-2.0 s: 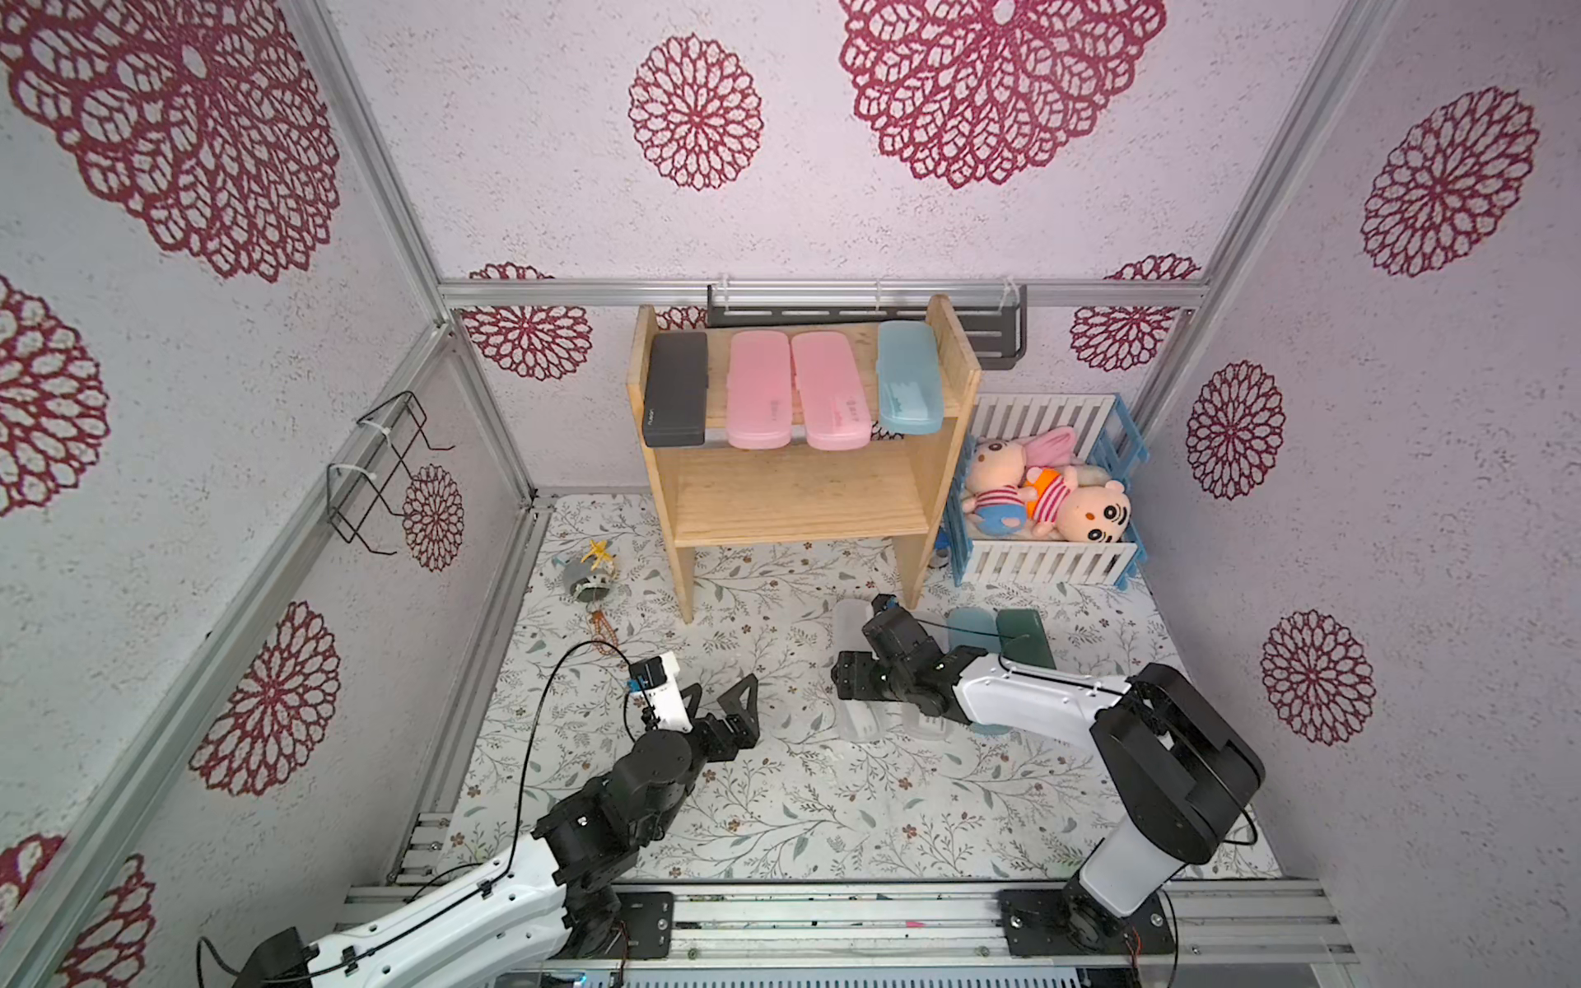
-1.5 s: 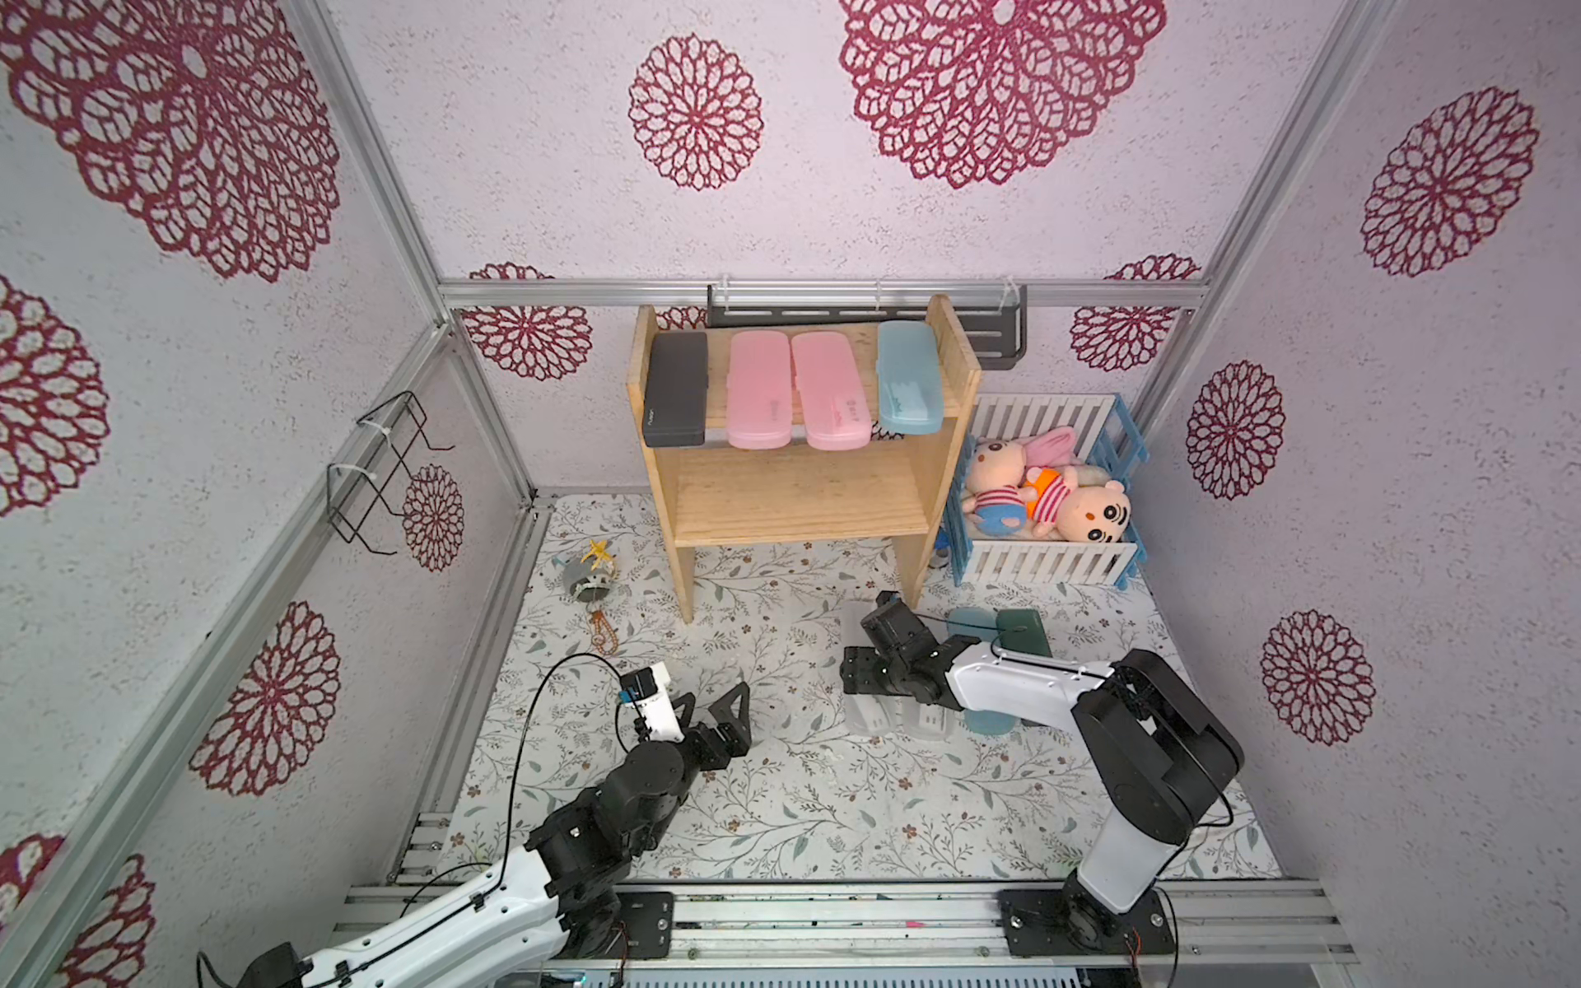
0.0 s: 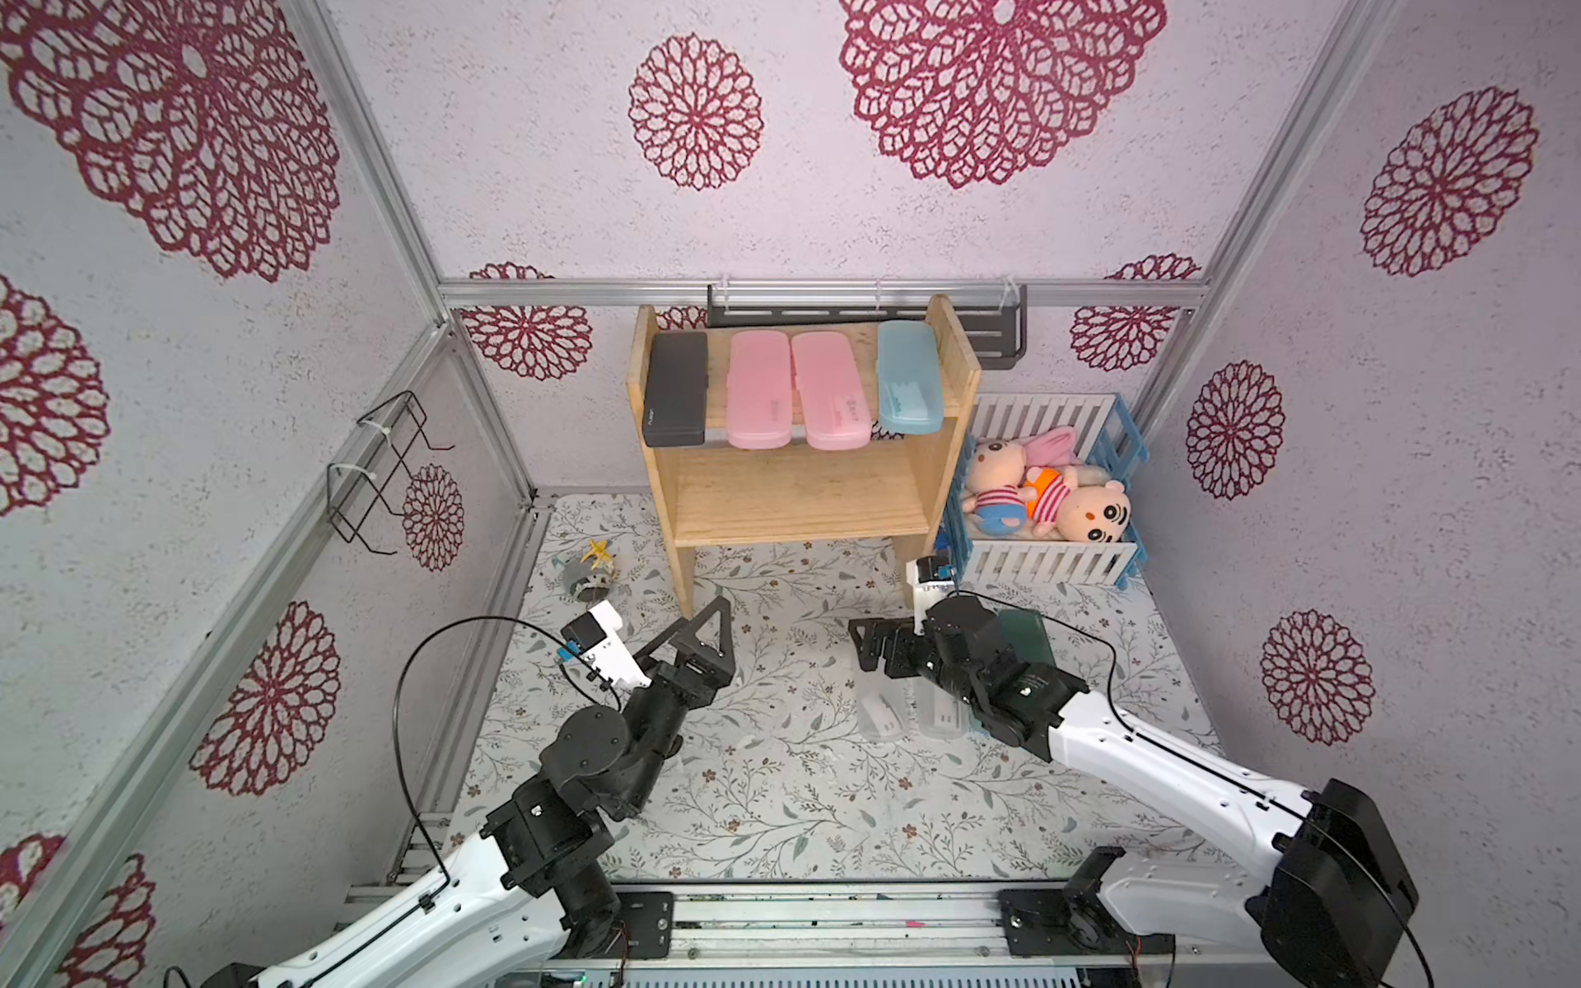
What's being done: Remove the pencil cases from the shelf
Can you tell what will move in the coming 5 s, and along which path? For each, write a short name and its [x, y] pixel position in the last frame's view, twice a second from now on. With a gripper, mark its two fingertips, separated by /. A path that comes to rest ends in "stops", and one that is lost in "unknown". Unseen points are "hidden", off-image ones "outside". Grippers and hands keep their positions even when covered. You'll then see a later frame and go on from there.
black pencil case: [674, 388] [674, 388] [674, 388] [674, 388] [674, 388] [674, 388] [674, 387] [666, 395] [624, 441] [598, 517] [595, 552]
robot's left gripper: [685, 622]/[722, 601] [629, 542]/[645, 507] [646, 491]/[652, 449] [661, 473]/[659, 428] [663, 453]/[656, 406] [666, 438]/[662, 410] [665, 428]/[663, 420] [655, 440]/[655, 436] [613, 495]/[615, 495] [589, 617]/[594, 620] [582, 647]/[587, 649]
robot's right gripper: [850, 626]/[908, 623] [857, 645]/[914, 641] [864, 635]/[922, 631] [865, 628]/[922, 624] [866, 628]/[922, 625] [867, 626]/[924, 623] [868, 626]/[925, 623] [869, 626]/[926, 623] [862, 610]/[918, 597] [732, 615]/[785, 587] [609, 578]/[673, 557]

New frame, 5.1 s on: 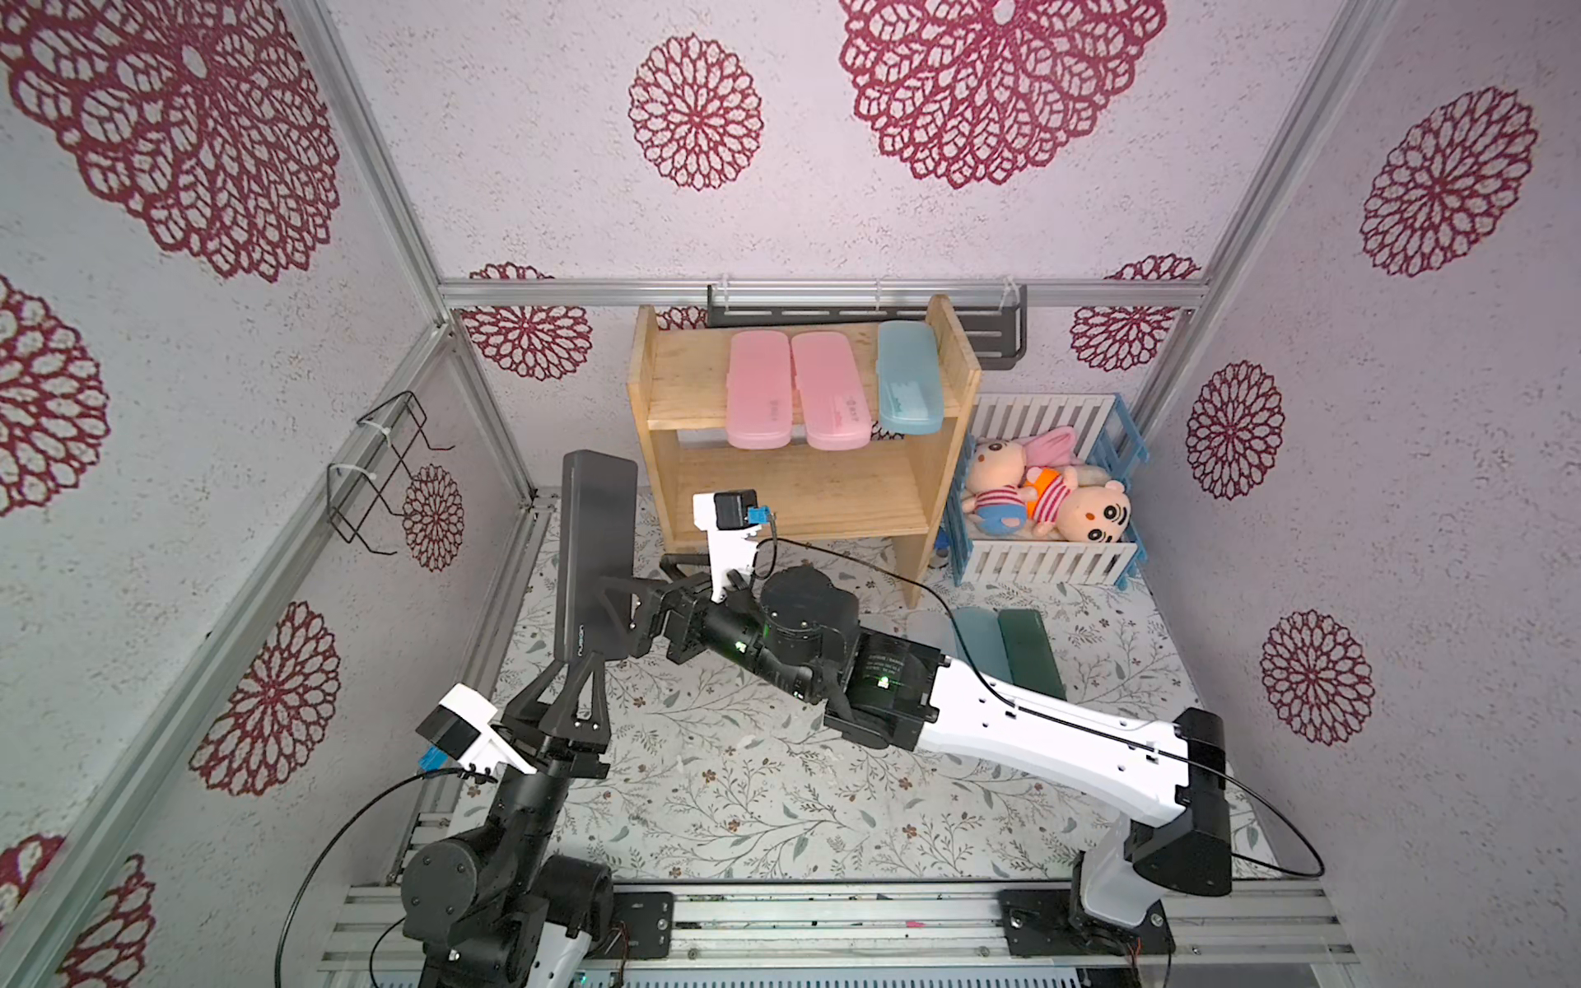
black pencil case: [595, 556] [600, 558] [619, 570] [754, 620] [844, 673] [828, 676] [813, 679] [813, 679] [820, 679] [836, 677] [837, 677]
robot's left gripper: [583, 648]/[589, 650] [585, 650]/[591, 652] [588, 652]/[605, 657] [551, 649]/[611, 654] [570, 654]/[622, 652] [588, 654]/[642, 646] [592, 652]/[647, 644] [588, 632]/[644, 626] [576, 641]/[632, 630] [579, 641]/[634, 630] [635, 606]/[664, 582]
robot's right gripper: [595, 583]/[661, 561] [542, 592]/[613, 570] [554, 596]/[608, 579] [733, 664]/[781, 650] [817, 691]/[861, 688] [787, 682]/[829, 679] [790, 687]/[841, 685] [748, 660]/[801, 654] [718, 673]/[770, 665] [743, 672]/[797, 665] [750, 632]/[809, 623]

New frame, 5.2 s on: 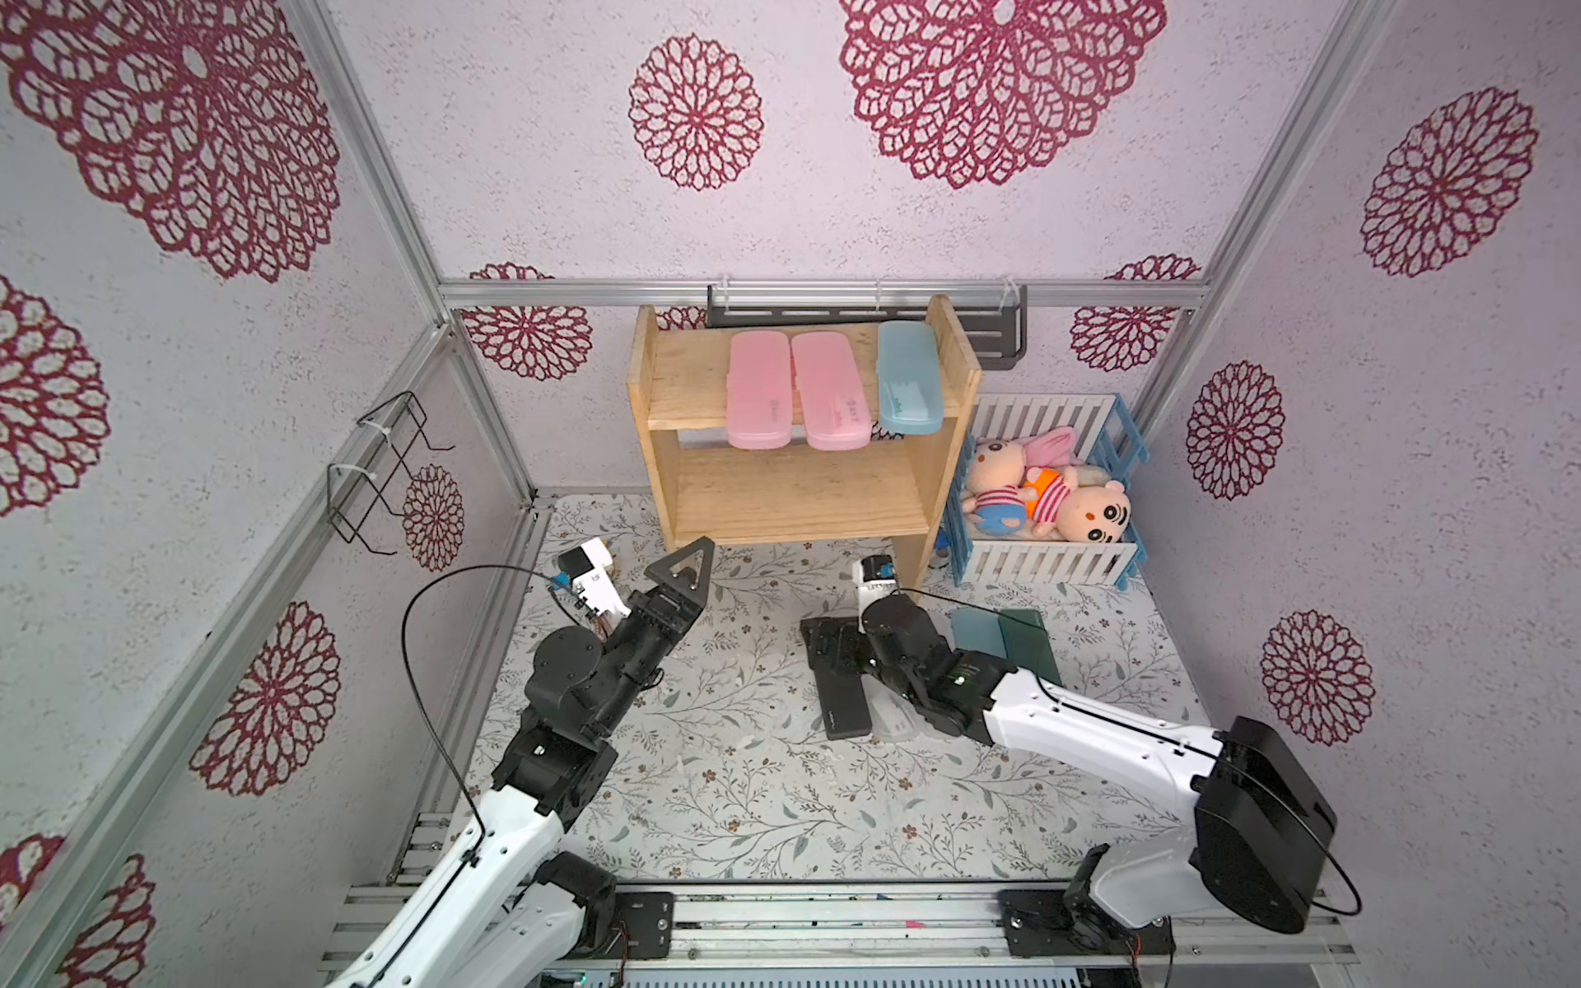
pink pencil case: [758, 388] [758, 388] [758, 388] [748, 390] [738, 392] [650, 490] [591, 571] [603, 585] [604, 587] [641, 609] [777, 666]
robot's left gripper: [687, 570]/[703, 541] [732, 460]/[735, 416] [751, 440]/[755, 396] [755, 423]/[755, 408] [734, 438]/[734, 438] [632, 572]/[632, 572] [598, 652]/[599, 652] [600, 657]/[601, 657] [602, 658]/[602, 658] [537, 663]/[606, 655] [524, 681]/[584, 653]
robot's right gripper: [801, 625]/[860, 621] [855, 633]/[914, 634] [887, 612]/[946, 619] [898, 614]/[958, 623] [896, 612]/[954, 619] [824, 617]/[873, 602] [668, 566]/[720, 552] [591, 594]/[648, 578] [571, 591]/[622, 577] [603, 610]/[653, 598] [754, 668]/[802, 663]

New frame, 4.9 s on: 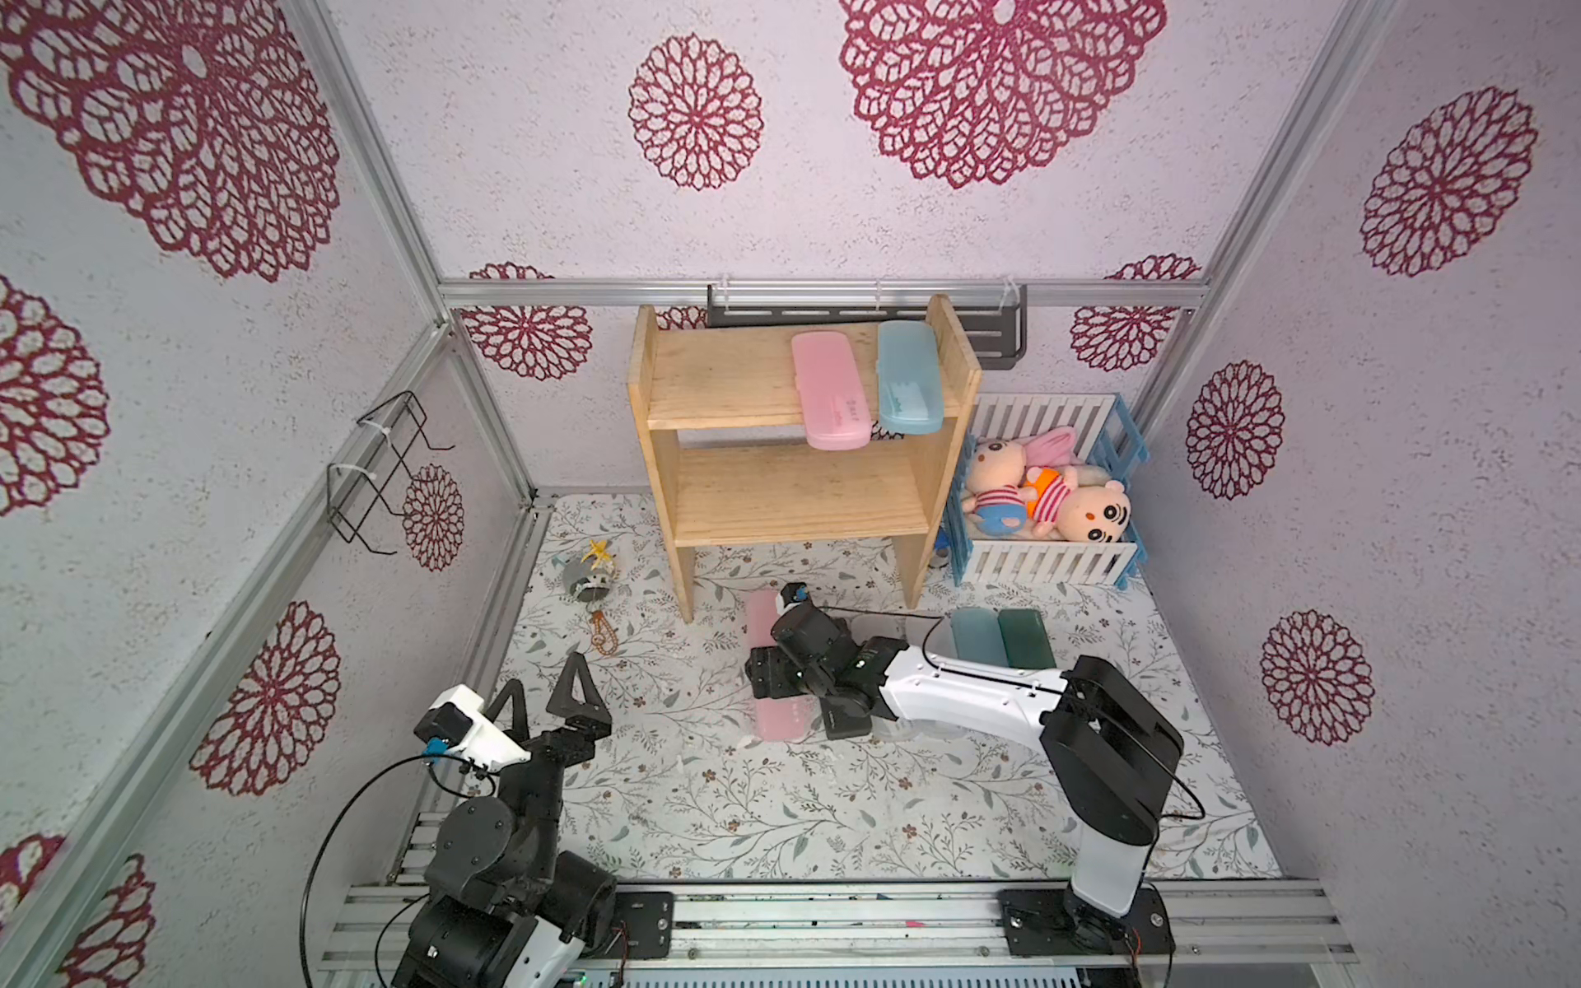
pink pencil case: [830, 390] [830, 390] [830, 390] [830, 390] [830, 390] [830, 384] [800, 397] [749, 425] [694, 473] [632, 551] [608, 566]
robot's left gripper: [521, 681]/[582, 655] [531, 681]/[590, 651] [552, 670]/[604, 639] [660, 579]/[680, 545] [770, 475]/[787, 436] [813, 437]/[827, 400] [823, 421]/[825, 414] [786, 464]/[786, 464] [664, 577]/[665, 577] [629, 629]/[630, 630] [611, 643]/[612, 643]
robot's right gripper: [746, 669]/[794, 662] [760, 674]/[807, 669] [756, 672]/[812, 666] [807, 613]/[867, 611] [894, 615]/[952, 623] [926, 607]/[984, 618] [929, 607]/[986, 618] [917, 601]/[973, 610] [812, 568]/[862, 565] [645, 525]/[709, 512] [583, 546]/[654, 527]

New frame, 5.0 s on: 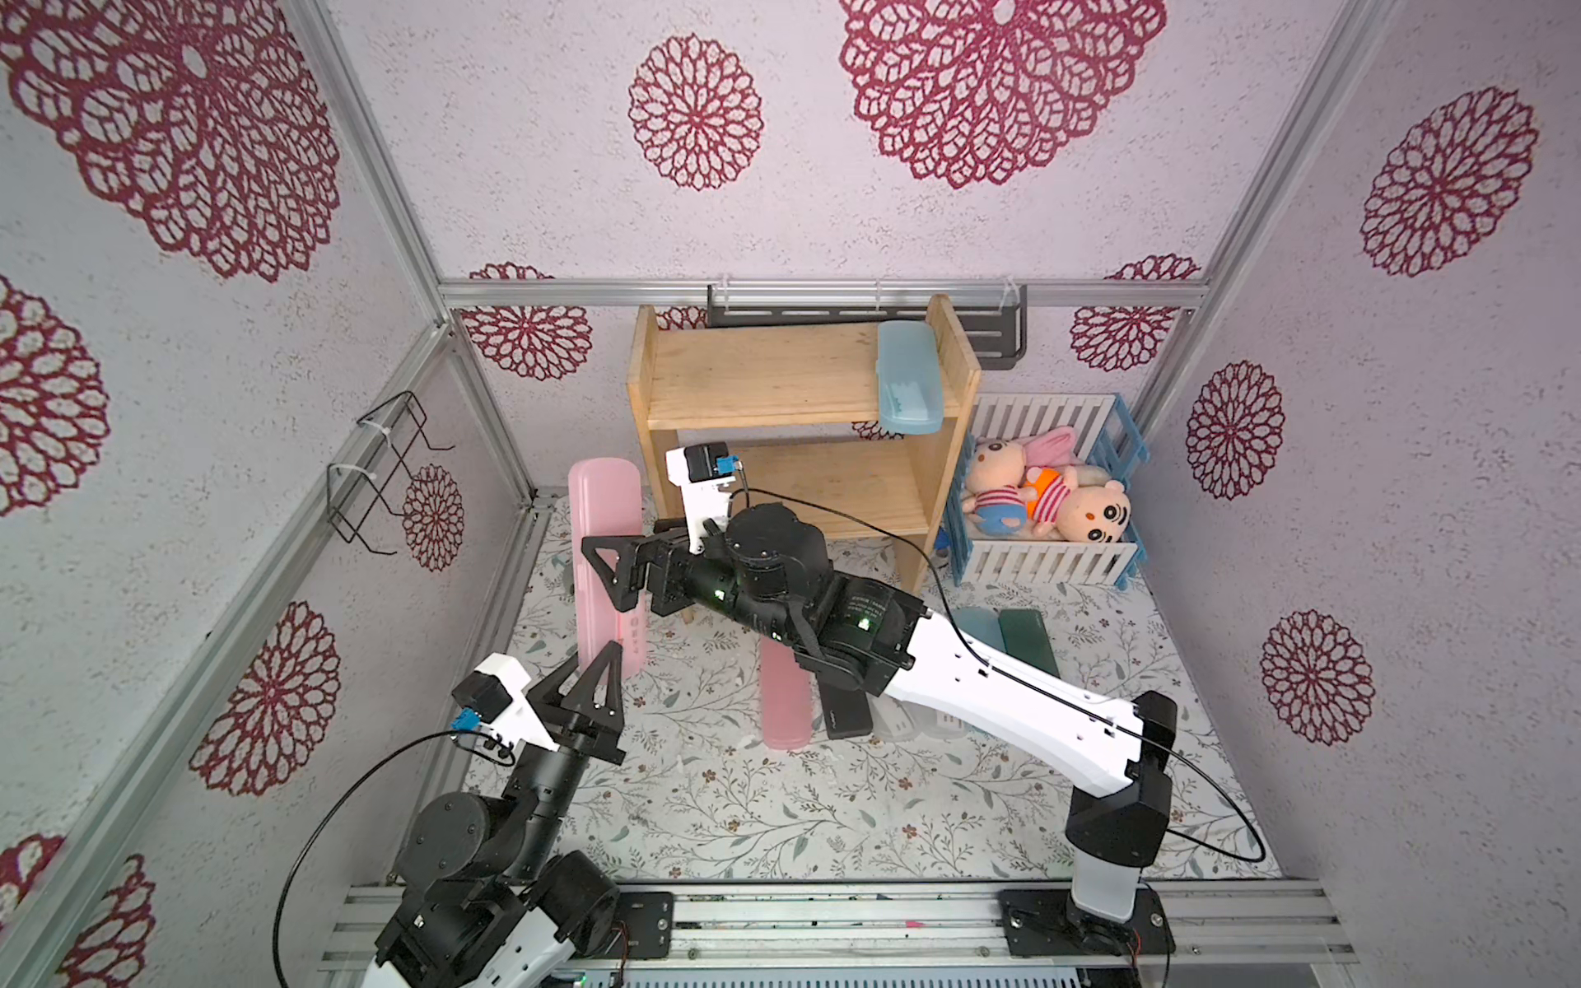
pink pencil case: [608, 566] [605, 571] [659, 628] [713, 676] [724, 684] stops
robot's left gripper: [611, 643]/[612, 643] [608, 647]/[608, 647] [560, 647]/[628, 653] [532, 669]/[600, 663] [532, 673]/[601, 664] [533, 676]/[600, 665] [624, 618]/[677, 597] [789, 482]/[819, 447] [871, 437]/[893, 395] [898, 415]/[913, 386] [908, 414]/[911, 408]
robot's right gripper: [583, 546]/[654, 527] [567, 564]/[629, 543] [586, 582]/[643, 563] [691, 667]/[738, 657] [700, 662]/[745, 659] [706, 650]/[763, 650] [770, 647]/[830, 642] [888, 642]/[948, 650] [913, 625]/[972, 637] stops

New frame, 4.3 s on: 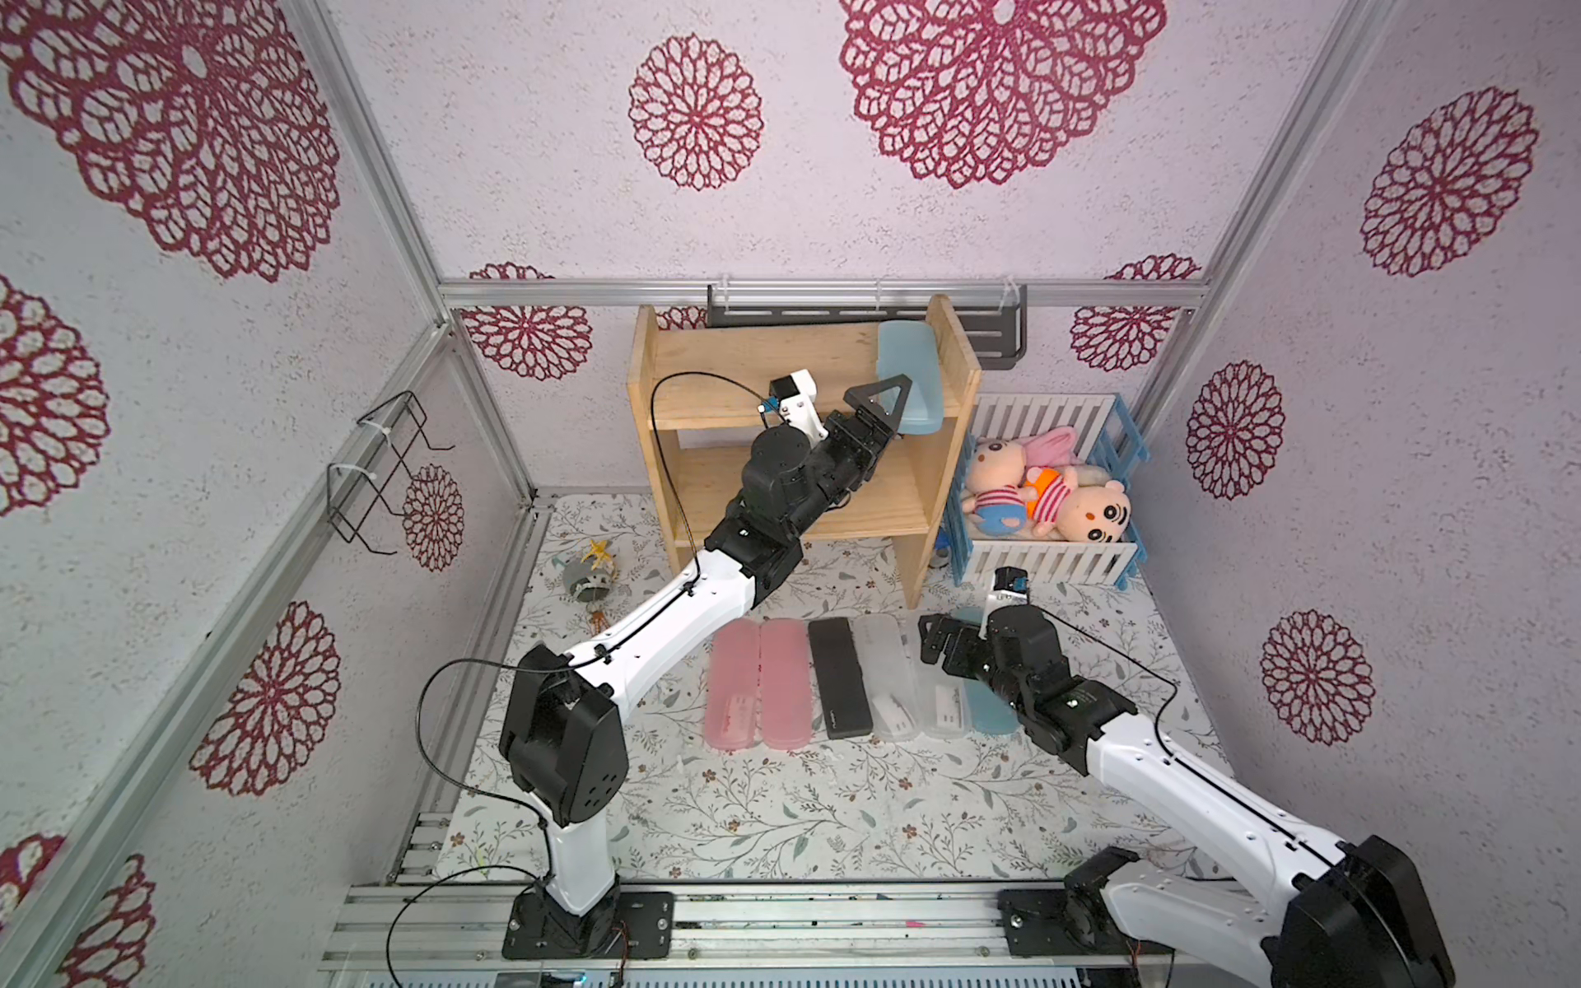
light blue pencil case: [909, 378] [901, 383] [893, 388] [865, 409] [736, 494] [659, 554] [635, 579] [621, 591] [616, 596] [626, 600] [650, 612]
robot's left gripper: [887, 415]/[905, 376] [904, 414]/[911, 402] [903, 417]/[903, 416] [858, 459]/[859, 458] [723, 570]/[724, 570] [658, 636]/[659, 637] [637, 656]/[638, 657] [629, 665]/[630, 665] [625, 668]/[626, 668] [626, 671]/[629, 671] [532, 688]/[596, 667]
robot's right gripper: [921, 621]/[979, 634] [923, 619]/[981, 631] [926, 621]/[983, 633] [928, 606]/[985, 616] [877, 593]/[922, 595] [737, 578]/[786, 568] [627, 598]/[691, 581] [590, 602]/[658, 580] [574, 607]/[645, 584] [583, 613]/[641, 594] [625, 615]/[678, 602]

